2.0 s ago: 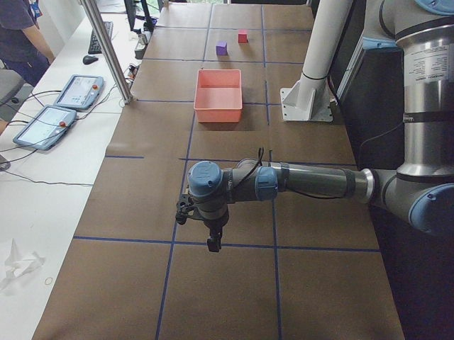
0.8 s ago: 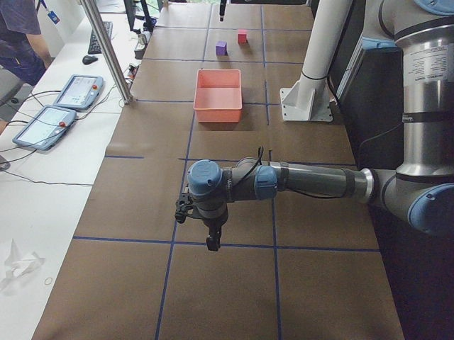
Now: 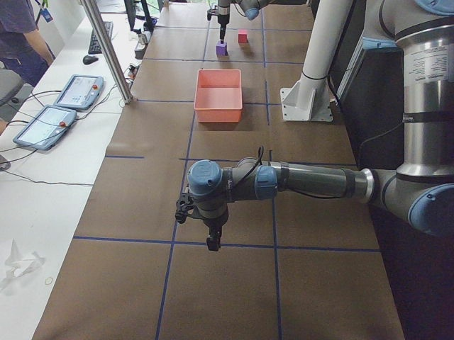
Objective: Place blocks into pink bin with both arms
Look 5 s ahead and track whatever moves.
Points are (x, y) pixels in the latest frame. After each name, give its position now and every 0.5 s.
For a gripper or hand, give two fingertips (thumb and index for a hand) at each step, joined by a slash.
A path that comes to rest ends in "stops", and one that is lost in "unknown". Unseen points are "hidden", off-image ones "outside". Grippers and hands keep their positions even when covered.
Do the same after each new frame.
purple block: (221, 48) (221, 48) (217, 49) (212, 51) (211, 56) (218, 68) (223, 77) (229, 87) (232, 93) stops
bystander's hand: (52, 63)/(51, 67) (50, 34)/(51, 39) (46, 19)/(48, 24) (41, 9)/(44, 16) (37, 5)/(41, 11) (33, 8)/(39, 14) outside outside outside outside outside
robot's left gripper: (218, 246)/(223, 221) (218, 246)/(223, 221) (218, 247)/(223, 221) (218, 247)/(223, 221) (218, 246)/(223, 221) (217, 244)/(222, 219) (202, 230)/(211, 206) (192, 210)/(200, 189) (203, 199)/(204, 179) (207, 200)/(206, 182) (211, 203)/(210, 185)
robot's right gripper: (222, 46)/(224, 39) (224, 51)/(225, 44) (225, 55)/(225, 48) (220, 56)/(221, 52) (210, 61)/(212, 57) (223, 75)/(225, 71) (233, 86)/(235, 78) (220, 74)/(223, 67) (207, 51)/(207, 44) (205, 31)/(203, 25) (207, 29)/(205, 22)

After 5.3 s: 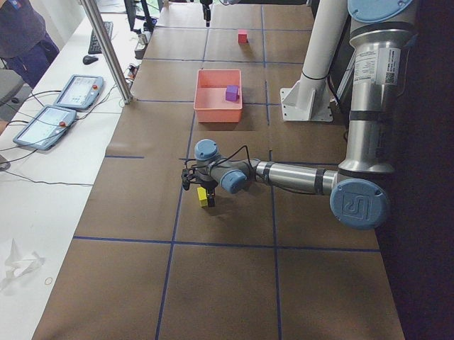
yellow block: (206, 196) (201, 187) (194, 166) (191, 134) (206, 121) (221, 108) (225, 104) (225, 104) (225, 104) (225, 104) hidden
robot's left gripper: (212, 206)/(211, 188) (212, 205)/(211, 193) (199, 175)/(200, 165) (193, 129)/(195, 120) (214, 101)/(215, 94) (221, 98)/(222, 87) (221, 98)/(222, 85) (221, 97)/(222, 85) (221, 98)/(222, 85) (221, 98)/(223, 86) (222, 101)/(224, 89)
robot's right gripper: (208, 29)/(206, 22) (209, 29)/(207, 22) (213, 28)/(210, 21) (223, 18)/(219, 12) (234, 15)/(230, 9) (235, 19)/(233, 13) (234, 29)/(234, 24) (239, 36)/(237, 29) (244, 39)/(242, 32) (244, 41)/(242, 37) (236, 45)/(234, 41)

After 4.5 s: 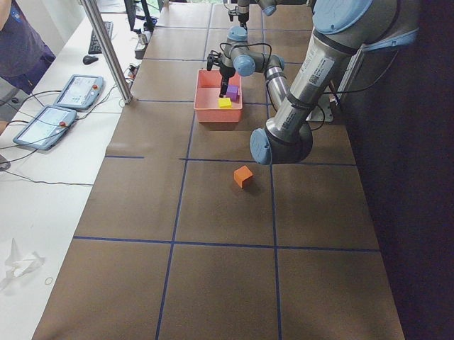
red block: hidden hidden hidden (220, 58) (218, 68) (217, 79) (216, 86) stops
robot's left gripper: (221, 98)/(222, 86) (222, 100)/(224, 88) (217, 112)/(223, 100) (213, 135)/(222, 124) (218, 157)/(229, 145) (220, 169)/(233, 158) (233, 171)/(248, 162) (240, 172)/(255, 163) (240, 175)/(255, 165) (239, 178)/(254, 168) (239, 180)/(253, 170)
robot's right gripper: (244, 41)/(242, 36) (237, 44)/(235, 40) (225, 47)/(225, 43) (222, 66)/(223, 61) (223, 81)/(226, 73) (224, 82)/(227, 72) (226, 80)/(228, 71) stops

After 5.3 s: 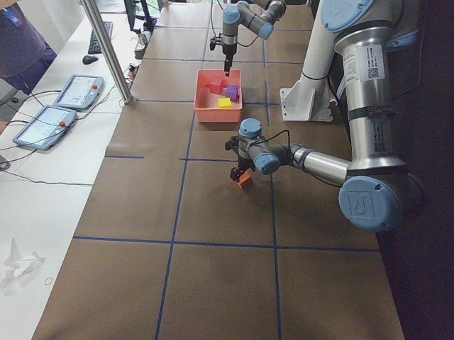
orange block: (243, 177) (242, 172) (241, 168) (233, 136) (223, 103) (217, 91) hidden hidden hidden (204, 99) (204, 99)
robot's left gripper: (238, 181)/(253, 171) (239, 182)/(251, 173) (240, 177)/(249, 171) (231, 141)/(238, 134) (222, 102)/(225, 95) (216, 83)/(218, 74) (209, 95)/(215, 83) (187, 132)/(199, 119) (180, 189)/(193, 170) (204, 238)/(212, 214) (216, 253)/(222, 227)
robot's right gripper: (228, 78)/(230, 69) (228, 78)/(230, 69) (228, 77)/(230, 68) (228, 72)/(230, 64) (220, 56)/(219, 48) (216, 39)/(213, 32) (218, 25)/(214, 18) (227, 10)/(222, 4) (237, 1)/outside stops

